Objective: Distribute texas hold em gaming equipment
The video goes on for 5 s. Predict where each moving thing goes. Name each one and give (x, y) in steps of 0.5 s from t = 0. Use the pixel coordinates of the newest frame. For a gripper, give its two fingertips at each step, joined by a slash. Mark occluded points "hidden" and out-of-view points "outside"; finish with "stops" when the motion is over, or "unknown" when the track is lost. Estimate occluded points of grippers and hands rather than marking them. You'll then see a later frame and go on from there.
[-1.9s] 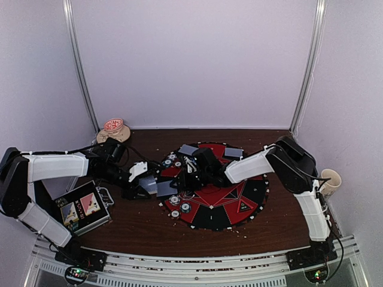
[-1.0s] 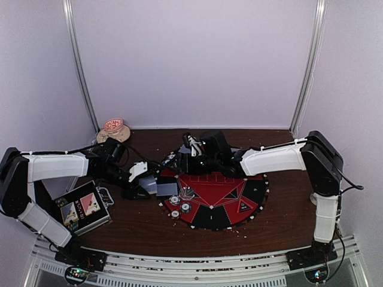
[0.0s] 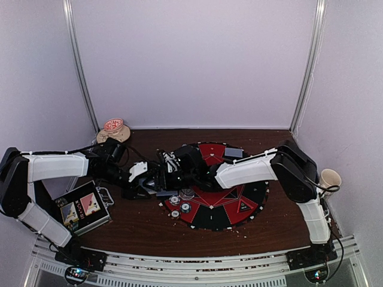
blue-backed playing card: (148, 182) (149, 183) (154, 182) (162, 181) (174, 163) (186, 146) (189, 144) (188, 147) (188, 150) stops
robot's right gripper: (144, 185)/(155, 185) (151, 184)/(158, 184) (158, 182)/(161, 183) (158, 179)/(158, 179) (186, 159)/(186, 159) (189, 146)/(189, 146) (194, 140)/(194, 140) (194, 146)/(194, 147) (193, 146)/(199, 151) (194, 140)/(205, 146) (164, 169)/(176, 171)

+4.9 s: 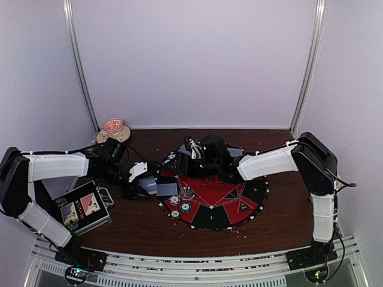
blue-backed playing card: (148, 182) (148, 182) (148, 182) (149, 182) (152, 182) (161, 177) (197, 155) (223, 147) (233, 148) (234, 150) (233, 152)
robot's right gripper: (166, 165)/(178, 168) (151, 182)/(162, 183) (144, 185)/(154, 185) (151, 182)/(157, 183) (157, 180)/(158, 181) (161, 179)/(161, 179) (201, 155)/(201, 155) (231, 144)/(231, 144) (239, 145)/(239, 145) (239, 146)/(239, 147) (239, 145)/(246, 151)

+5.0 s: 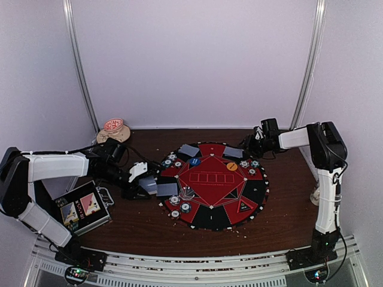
blue-backed playing card: (148, 182) (148, 182) (148, 182) (148, 182) (148, 182) (149, 183) (151, 182) (163, 177) (169, 168) (166, 180) (166, 184)
robot's right gripper: (239, 145)/(246, 151) (226, 136)/(237, 142) (168, 177)/(179, 177) (148, 184)/(159, 184) (148, 184)/(157, 184) (156, 181)/(160, 181) (155, 180)/(155, 180) (170, 174)/(170, 174) (180, 164)/(180, 164) (174, 178)/(174, 178) (171, 180)/(171, 180)

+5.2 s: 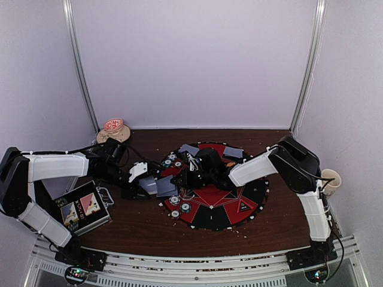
blue-backed court card: (148, 182) (148, 182) (148, 182) (148, 182) (148, 182) (148, 182) (148, 182) (148, 182) (151, 182) (156, 181) (171, 173)
robot's right gripper: (172, 181)/(172, 181) (172, 182)/(174, 182) (173, 179)/(179, 180) (179, 159)/(193, 160) (187, 165)/(204, 165) (158, 182)/(173, 180) (147, 184)/(160, 183) (148, 184)/(157, 184) (155, 182)/(161, 182) (157, 182)/(157, 182) (175, 167)/(175, 167)

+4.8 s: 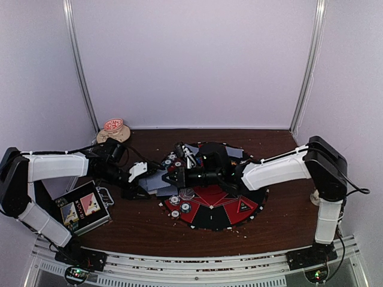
blue-backed court card: (159, 180) (195, 160) hidden hidden hidden hidden hidden (202, 179) (202, 179) (202, 179) hidden
robot's right gripper: (164, 177)/(164, 177) (199, 160)/(199, 160) (207, 167)/(207, 167) (205, 174)/(205, 174) (203, 177)/(203, 177) (202, 182)/(203, 175) (201, 186)/(203, 175) (199, 176)/(207, 157) (168, 169)/(186, 157) (154, 184)/(170, 179) (146, 183)/(161, 180)

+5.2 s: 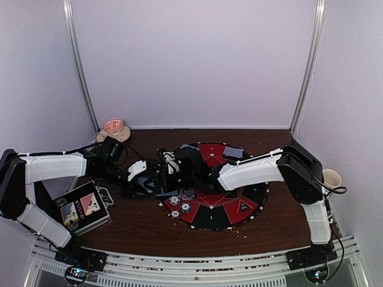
blue-backed playing card: (147, 182) (147, 182) (148, 182) (150, 182) (152, 182) (163, 175) (185, 158) hidden hidden hidden hidden
robot's right gripper: (145, 184)/(159, 182) (146, 183)/(155, 182) (153, 181)/(158, 180) (155, 180)/(158, 180) (154, 179)/(154, 179) (166, 175)/(166, 175) (208, 153)/(208, 153) (218, 169)/(218, 169) (215, 171)/(215, 171) (213, 172)/(213, 172) (210, 179)/(210, 179)

